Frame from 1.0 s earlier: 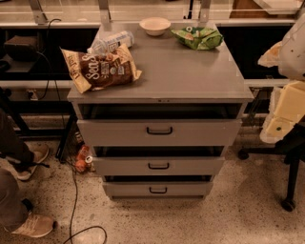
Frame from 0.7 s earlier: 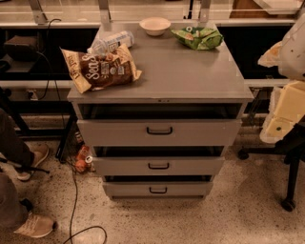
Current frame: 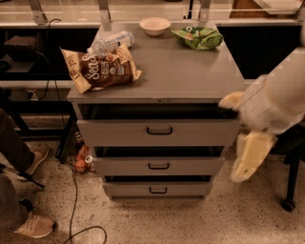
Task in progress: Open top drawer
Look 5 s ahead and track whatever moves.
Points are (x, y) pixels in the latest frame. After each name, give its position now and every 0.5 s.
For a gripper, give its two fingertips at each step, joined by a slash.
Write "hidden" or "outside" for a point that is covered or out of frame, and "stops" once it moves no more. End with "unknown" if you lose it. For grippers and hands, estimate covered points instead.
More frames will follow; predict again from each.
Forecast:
gray drawer with black handle: (159, 123) (159, 123) (159, 123) (159, 123) (159, 123) (159, 123) (159, 123) (160, 127) (160, 129) stops
robot gripper: (220, 104)/(235, 179) (200, 128)/(215, 199) (198, 129)/(212, 198) (191, 122)/(199, 182) (193, 115)/(195, 169) (196, 114)/(195, 161) (199, 114)/(196, 153) (200, 121)/(197, 146) (201, 126)/(198, 145) stops

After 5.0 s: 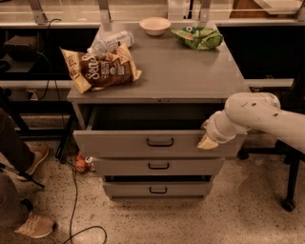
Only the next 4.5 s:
gray drawer with black handle: (160, 130) (160, 132) (160, 136) (160, 138) (160, 139) (160, 144) (161, 149) (161, 155) stops
robot gripper: (201, 127)/(198, 146) (201, 132)/(199, 151) (203, 139)/(201, 157) (203, 142)/(202, 161) (203, 145)/(202, 164) (207, 154)/(205, 175) (211, 165)/(207, 187) (214, 176)/(209, 200) (215, 179)/(210, 204) (215, 179)/(209, 204)

